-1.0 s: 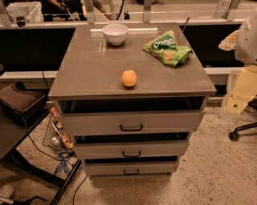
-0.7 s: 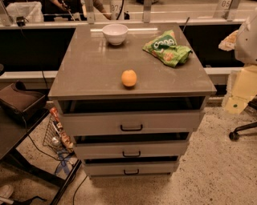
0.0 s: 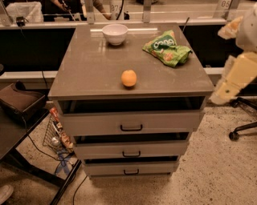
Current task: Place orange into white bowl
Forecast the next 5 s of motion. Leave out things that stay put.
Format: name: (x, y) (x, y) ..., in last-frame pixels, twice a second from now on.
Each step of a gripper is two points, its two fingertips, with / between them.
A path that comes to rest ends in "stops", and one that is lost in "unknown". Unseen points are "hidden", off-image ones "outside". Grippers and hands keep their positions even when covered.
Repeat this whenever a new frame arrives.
robot gripper: (214, 101)/(219, 34) (184, 82)/(199, 22) (154, 64)/(179, 10) (149, 67)/(174, 13) (126, 75)/(150, 26) (121, 79)/(145, 34) (116, 83)/(139, 42) (113, 88)/(136, 50) (113, 95)/(135, 59) (113, 90)/(124, 71) (114, 86)/(120, 74)

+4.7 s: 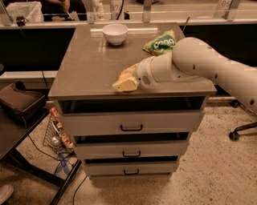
orange: (126, 79) (125, 79) (125, 74) (130, 50) (133, 31) (138, 12) (137, 6) (132, 8) (126, 14) (121, 19) (119, 23)
robot gripper: (114, 86)/(121, 74) (114, 85)/(120, 74) (113, 80)/(119, 70) (119, 53)/(125, 45) (123, 31)/(128, 26) (127, 9)/(133, 6) (126, 3)/(132, 0) (122, 5)/(128, 2) (117, 12)/(123, 8) (113, 17)/(119, 13) (111, 21)/(117, 17)

